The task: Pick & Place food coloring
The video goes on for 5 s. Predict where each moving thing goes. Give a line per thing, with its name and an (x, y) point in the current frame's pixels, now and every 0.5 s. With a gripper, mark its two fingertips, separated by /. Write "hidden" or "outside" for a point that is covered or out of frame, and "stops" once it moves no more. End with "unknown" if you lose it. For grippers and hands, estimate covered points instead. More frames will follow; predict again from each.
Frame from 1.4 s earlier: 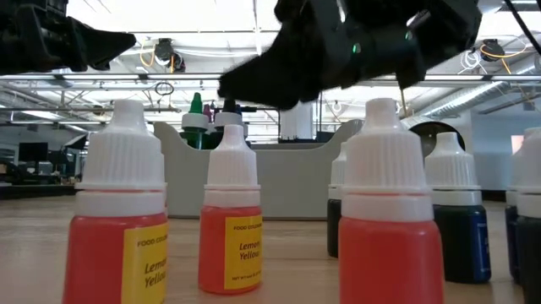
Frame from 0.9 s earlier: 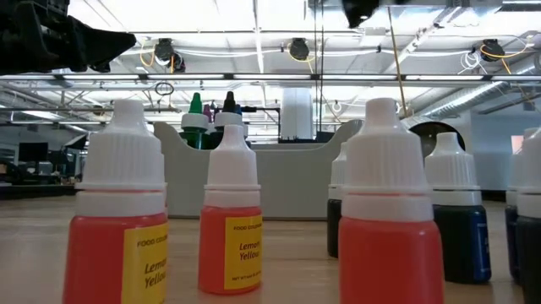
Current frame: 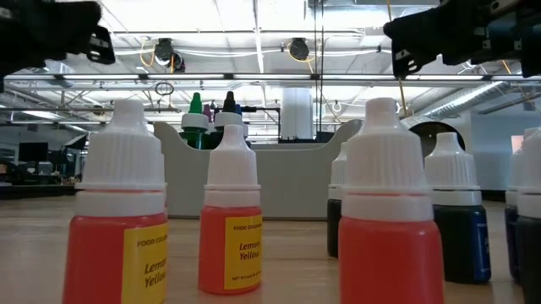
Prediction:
robot's left gripper: (98, 9)/(96, 8) (110, 35)/(109, 34) outside outside outside outside outside outside outside outside outside

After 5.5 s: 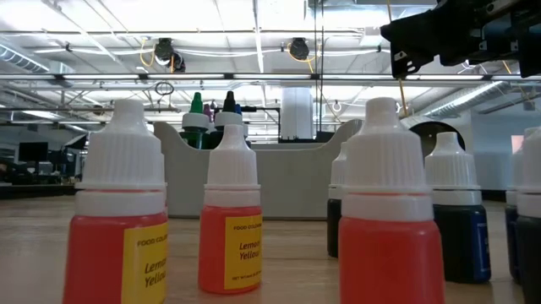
robot's left gripper: outside outside (322, 93)/(320, 91) (331, 153)/(330, 155) (333, 164)/(333, 166) (335, 181)/(334, 184) (330, 136)/(327, 139) outside (152, 12)/(151, 12) (145, 31)/(145, 31) (135, 33)/(134, 33)
robot's right gripper: (381, 33)/(381, 33) (382, 36)/(381, 36) (383, 43)/(382, 43) (383, 43)/(382, 44) (383, 43)/(382, 43) (383, 43)/(382, 44) (383, 44)/(382, 44) (384, 52)/(384, 53) (384, 52)/(384, 52) (385, 54)/(384, 54) (367, 63)/(367, 63)

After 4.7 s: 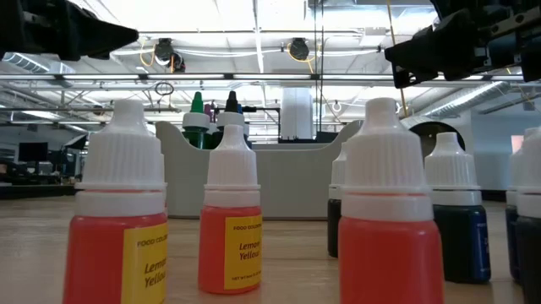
purple food coloring bottle: (347, 203) (347, 203) (347, 203) (347, 203) (347, 203) (347, 203) (347, 203) (347, 203) (347, 203) (347, 203) (339, 178)
dark blue food coloring bottle: (455, 211) (455, 211) (455, 211) (455, 211) (455, 211) (455, 211) (455, 211) (455, 211) (462, 212) (478, 213) (478, 213)
robot's left gripper: (139, 32)/(138, 32) (135, 33)/(134, 33) (135, 33)/(133, 32) (135, 35)/(133, 33) (134, 42)/(132, 40) (134, 42)/(132, 41) (134, 42)/(132, 41) (134, 42)/(132, 41) (134, 43)/(132, 42) stops
robot's right gripper: (385, 57)/(385, 58) (355, 49)/(355, 49) outside (324, 46)/(291, 66) (329, 111)/(287, 128) (323, 153)/(293, 158) (338, 155)/(306, 160) (350, 177)/(319, 177) (355, 178)/(323, 180) (352, 201)/(318, 196) (339, 201)/(331, 199)

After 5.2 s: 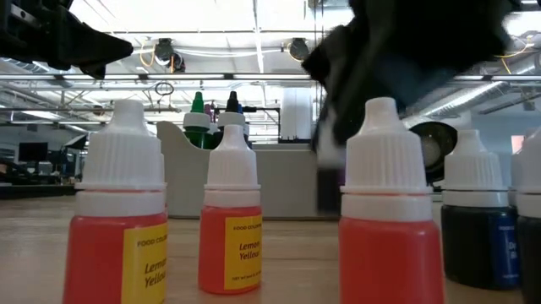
purple food coloring bottle: (334, 162) (295, 41) (287, 128) hidden hidden hidden hidden hidden hidden hidden hidden
robot's right gripper: (327, 158)/(319, 159) (293, 36)/(292, 40) (284, 122)/(283, 121) (293, 157)/(293, 157) (302, 172)/(302, 171) (296, 170)/(297, 169) (296, 168)/(297, 167) (316, 33)/(313, 40) outside outside outside

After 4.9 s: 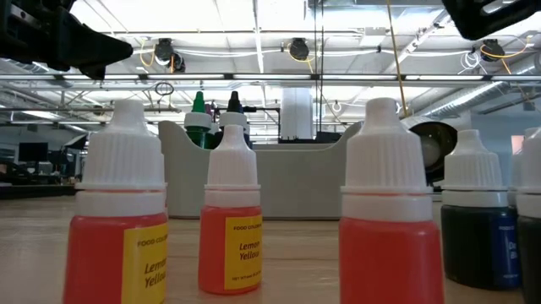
red food coloring bottle: hidden hidden hidden hidden hidden hidden (294, 64) (292, 114) (288, 151) hidden (271, 154)
robot's right gripper: outside outside outside outside outside outside (304, 16)/(302, 20) (291, 113)/(291, 113) (287, 155)/(288, 154) (282, 153)/(283, 152) (271, 147)/(273, 146)

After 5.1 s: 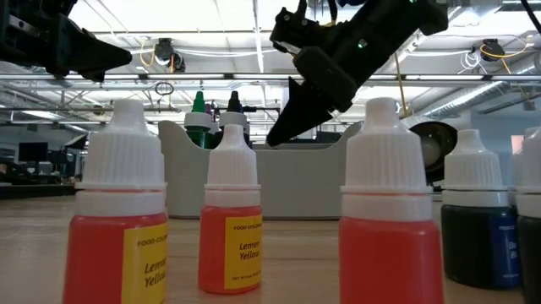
robot's left gripper: (133, 56)/(131, 55) (133, 56)/(131, 55) (133, 56)/(131, 54) (133, 56)/(131, 55) (133, 56)/(131, 55) (133, 60)/(130, 59) (137, 57)/(135, 56) (135, 30)/(133, 27) outside outside (72, 57)/outside
robot's right gripper: (271, 149)/(273, 148) (273, 178)/(275, 177) (265, 174)/(269, 170) (290, 66)/(291, 70) outside (414, 41)/(414, 41) (429, 26)/(429, 26) (440, 29)/(440, 29) (435, 25)/(435, 25) (434, 25)/(434, 25) (435, 32)/(435, 32)

